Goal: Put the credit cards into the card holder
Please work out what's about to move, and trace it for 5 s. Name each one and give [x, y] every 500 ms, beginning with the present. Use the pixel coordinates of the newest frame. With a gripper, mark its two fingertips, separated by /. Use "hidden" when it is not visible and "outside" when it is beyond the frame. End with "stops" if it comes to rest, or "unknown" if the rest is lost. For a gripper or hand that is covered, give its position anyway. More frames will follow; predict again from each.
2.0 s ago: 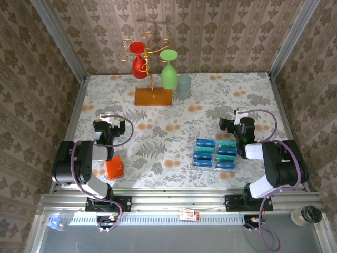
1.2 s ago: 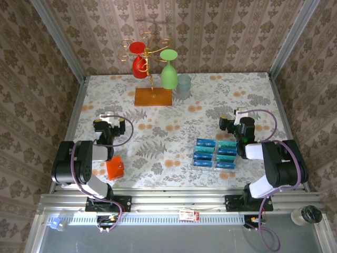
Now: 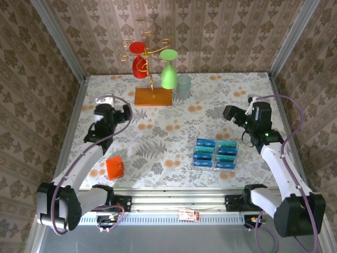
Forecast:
clear rack of blue and green cards: [215, 155] [215, 155] [215, 155] [215, 155] [214, 151] [212, 144] [206, 132] [200, 120] stops
robot's left gripper: [105, 108]/[125, 105] [127, 120]/[146, 118] [127, 122]/[146, 120] [126, 124]/[145, 122] [126, 126]/[145, 123] [126, 127]/[145, 124] [127, 127]/[146, 124] [128, 128]/[147, 125] [118, 137]/[136, 130] [102, 142]/[119, 132] [102, 139]/[119, 129]
robot's right gripper: [227, 109]/[243, 115] [198, 153]/[213, 152] [198, 183]/[213, 180] [196, 178]/[211, 176] [197, 172]/[213, 171] [196, 160]/[211, 160] [188, 149]/[204, 148] [182, 135]/[197, 136] [171, 143]/[185, 142] [134, 156]/[141, 156] [125, 168]/[130, 170]

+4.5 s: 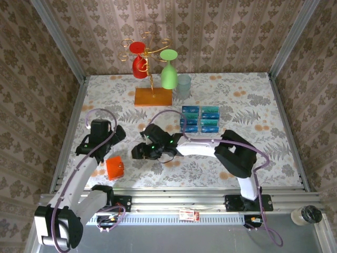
orange card holder: [115, 168] [115, 168] [115, 168] [115, 168] [126, 159] [153, 137] [166, 125] stops
robot's left gripper: [102, 141]/[119, 131] [102, 139]/[119, 129] [102, 138]/[119, 129] [103, 139]/[120, 130] [105, 140]/[121, 131] [128, 132]/[142, 125] [146, 123]/[156, 115] [159, 120]/[164, 112] [163, 117]/[166, 112] [164, 117]/[165, 114] [165, 117]/[165, 116]
robot's right gripper: [133, 156]/[141, 157] [125, 168]/[130, 170] [123, 172]/[128, 174] [120, 171]/[124, 173] [129, 169]/[129, 169] [157, 137]/[157, 137] [171, 129]/[171, 129] [171, 130]/[171, 130] [171, 131]/[171, 131] [172, 131]/[172, 131] [179, 132]/[184, 135]

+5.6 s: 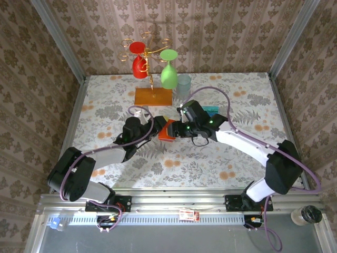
orange card holder: [167, 130] [167, 132] [168, 127] [168, 122] [168, 117] [168, 114] [169, 111] [169, 109] [169, 113] [170, 120] [173, 128]
robot's left gripper: [167, 119]/[168, 118] [167, 119]/[168, 119] [168, 120]/[168, 119] [165, 107]/[165, 106] [164, 105]/[164, 104] [163, 104]/[163, 103] [164, 100]/[164, 99] [165, 99]/[165, 98] [165, 101]/[165, 98] [154, 110]/[158, 104] [160, 113]/[172, 113]
robot's right gripper: [169, 131]/[178, 131] [172, 131]/[178, 131] [197, 139]/[203, 140] [177, 124]/[184, 127] [177, 116]/[180, 119] [177, 116]/[179, 118] [175, 110]/[176, 114] [175, 108]/[175, 110] [175, 110]/[175, 111] [177, 119]/[177, 119] [179, 123]/[179, 124]

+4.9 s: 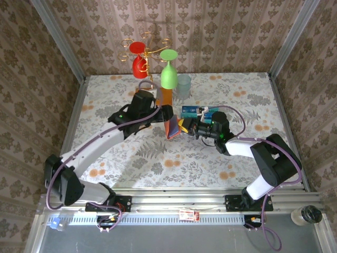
orange card holder: [172, 127] [174, 132] [175, 140] [178, 147] stops
robot's left gripper: [160, 112]/[171, 111] [157, 122]/[169, 125] [155, 134]/[167, 138] [159, 141]/[170, 146] [159, 140]/[169, 145] [159, 139]/[169, 144] [159, 138]/[169, 143] [158, 137]/[169, 143] [151, 142]/[161, 147] stops
robot's right gripper: [178, 123]/[178, 123] [180, 128]/[180, 128] [184, 136]/[184, 136] [187, 144]/[187, 144] [190, 147]/[191, 148] [194, 144]/[197, 148] [188, 143]/[190, 145] [185, 148]/[185, 149] [185, 148]/[186, 149] [185, 149]/[186, 149] [178, 143]/[179, 143]

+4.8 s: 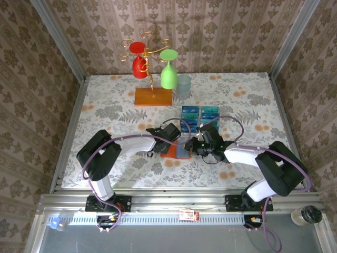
robot's left gripper: [153, 141]/[163, 145] [153, 141]/[163, 146] [147, 138]/[159, 141] [160, 136]/[171, 133] [169, 140]/[179, 136] [168, 145]/[177, 141] [166, 145]/[176, 144] [166, 141]/[177, 141] [174, 135]/[185, 135] [173, 145]/[183, 144] [167, 148]/[177, 147]
robot's right gripper: [184, 147]/[185, 147] [175, 146]/[175, 146] [173, 147]/[173, 147] [174, 148]/[174, 148] [175, 148]/[175, 148] [182, 146]/[183, 146] [188, 150]/[189, 150] [191, 154]/[191, 154] stops

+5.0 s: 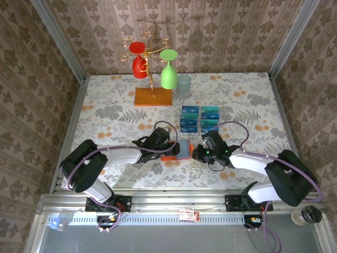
robot's left gripper: [167, 148]/[177, 147] [167, 146]/[178, 147] [167, 145]/[178, 146] [168, 147]/[179, 149] [167, 150]/[175, 151] [167, 150]/[175, 151] [167, 150]/[175, 151] [167, 150]/[177, 151] [158, 143]/[170, 144] [148, 146]/[161, 146] [146, 142]/[159, 141]
robot's right gripper: [192, 155]/[193, 155] [186, 141]/[186, 142] [187, 145]/[187, 145] [183, 146]/[183, 146] [180, 145]/[183, 146] [180, 143]/[185, 145] [179, 145]/[185, 147] [176, 142]/[181, 144] [170, 141]/[178, 144] [160, 142]/[168, 145] [159, 148]/[167, 150]

